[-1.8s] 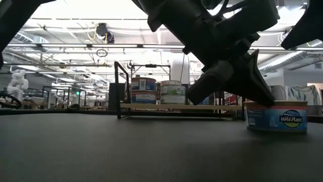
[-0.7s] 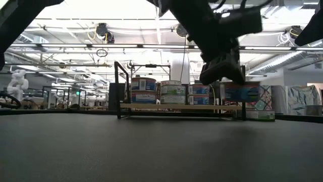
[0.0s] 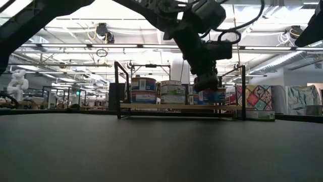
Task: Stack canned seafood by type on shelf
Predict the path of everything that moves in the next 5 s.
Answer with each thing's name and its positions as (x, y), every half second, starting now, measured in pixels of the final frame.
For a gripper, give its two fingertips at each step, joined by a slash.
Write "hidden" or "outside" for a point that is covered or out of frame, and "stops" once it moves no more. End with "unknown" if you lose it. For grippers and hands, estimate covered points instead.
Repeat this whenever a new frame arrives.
blue tuna can: (212, 96) (203, 99) stops
left gripper: (214, 92)/(217, 89) (207, 94)/(211, 92) (207, 94)/(212, 92) (208, 93)/(213, 91) (185, 74)/(188, 70) (161, 56)/(162, 49) (147, 44)/(147, 35) (148, 42)/(147, 32) (149, 39)/(147, 29) stops
right gripper: (295, 43)/(299, 47) (295, 43)/(299, 47) (295, 43)/(299, 47) (295, 43)/(299, 47) (295, 65)/(299, 69) (295, 87)/(298, 90) (290, 99)/(293, 102) (277, 95)/(280, 97) (264, 92)/(266, 93) (247, 90)/(250, 92) (241, 95)/(244, 94)

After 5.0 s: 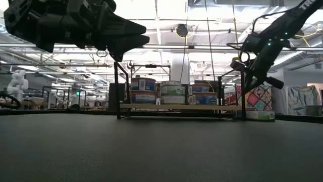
blue tuna can: (245, 113) (245, 113) (245, 113) (246, 113) (250, 113) (260, 114) (271, 114) stops
green and white can: (260, 116) (260, 116) (260, 116) (261, 116) (265, 116) (278, 117) (298, 117) (310, 118) stops
left gripper: (149, 39)/(146, 29) (149, 39)/(146, 29) (149, 41)/(146, 30) (149, 41)/(146, 31) (149, 41)/(146, 31) (150, 37)/(146, 26) (151, 29)/(146, 16) (155, 27)/(149, 14) (217, 57)/(213, 51) (261, 92)/(258, 86) (263, 112)/(261, 101)
right gripper: (241, 95)/(244, 94) (240, 90)/(243, 89) (241, 91)/(244, 91) (243, 93)/(246, 93) (250, 101)/(254, 102) (262, 106)/(266, 107) (274, 106)/(277, 106) (265, 96)/(268, 96) (275, 86)/(278, 87) (281, 84)/(285, 86) (279, 88)/(282, 89)

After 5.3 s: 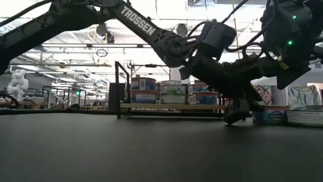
blue tuna can: (270, 115) (270, 115) (268, 114) (262, 113) (254, 114) (246, 114) (242, 114) (239, 114) (236, 113) (220, 88) (206, 75)
left gripper: (263, 111)/(262, 100) (260, 112)/(259, 103) (260, 111)/(259, 103) (255, 109)/(255, 104) (245, 110)/(248, 105) (235, 112)/(240, 105) (231, 111)/(237, 105) (231, 110)/(235, 104) (231, 109)/(234, 104) (214, 81)/(218, 77) (204, 68)/(206, 66)
right gripper: (278, 88)/(281, 89) (280, 90)/(283, 92) (281, 91)/(284, 93) (281, 91)/(284, 92) (280, 90)/(283, 92) (280, 90)/(283, 91) (280, 88)/(283, 89) (279, 85)/(282, 87) (278, 82)/(281, 84) (269, 53)/(271, 55) (255, 30)/(258, 32)

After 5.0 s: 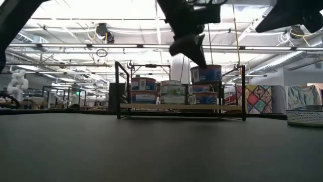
blue tuna can: (206, 75) (208, 73) (205, 80) (204, 84) stops
green and white can: (311, 118) (311, 118) (311, 118) (311, 118) (311, 118) (311, 118) (311, 118) (311, 118) (311, 118) (302, 118) (264, 118)
left gripper: (204, 68)/(206, 66) (205, 68)/(207, 66) (203, 75)/(205, 73) (203, 79)/(205, 77) (202, 65)/(204, 63) (197, 25)/(200, 22) (140, 41)/(142, 39) (174, 45)/(176, 40) (208, 48)/(211, 41) (213, 54)/(215, 47) (205, 69)/(208, 63)
right gripper: (255, 30)/(258, 32) (255, 31)/(258, 33) (254, 31)/(258, 33) (254, 31)/(258, 34) (254, 32)/(258, 35) (255, 33)/(258, 36) (267, 47)/(271, 50) (286, 74)/(290, 76) (305, 100)/(310, 102) (302, 111)/(307, 111) (265, 109)/(270, 110)

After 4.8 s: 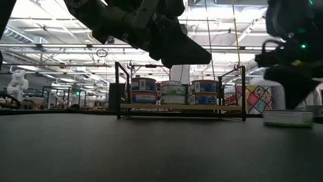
green and white can: (288, 118) (227, 118) (207, 118) (204, 118) (203, 114) (199, 106) (195, 99) (188, 82) (184, 70) (178, 71) (174, 76)
left gripper: (209, 63)/(211, 56) (199, 78)/(202, 74) (189, 90)/(194, 84) (189, 110)/(196, 99) (190, 113)/(197, 102) (189, 103)/(195, 95) (189, 93)/(193, 88) (184, 76)/(188, 71) (183, 64)/(186, 61) (179, 66)/(181, 63) (174, 72)/(177, 70)
right gripper: (287, 110)/(291, 110) (232, 109)/(237, 109) (209, 91)/(213, 93) (213, 84)/(217, 87) (218, 82)/(221, 86) (219, 82)/(222, 86) (219, 82)/(223, 86) (220, 83)/(224, 87) stops

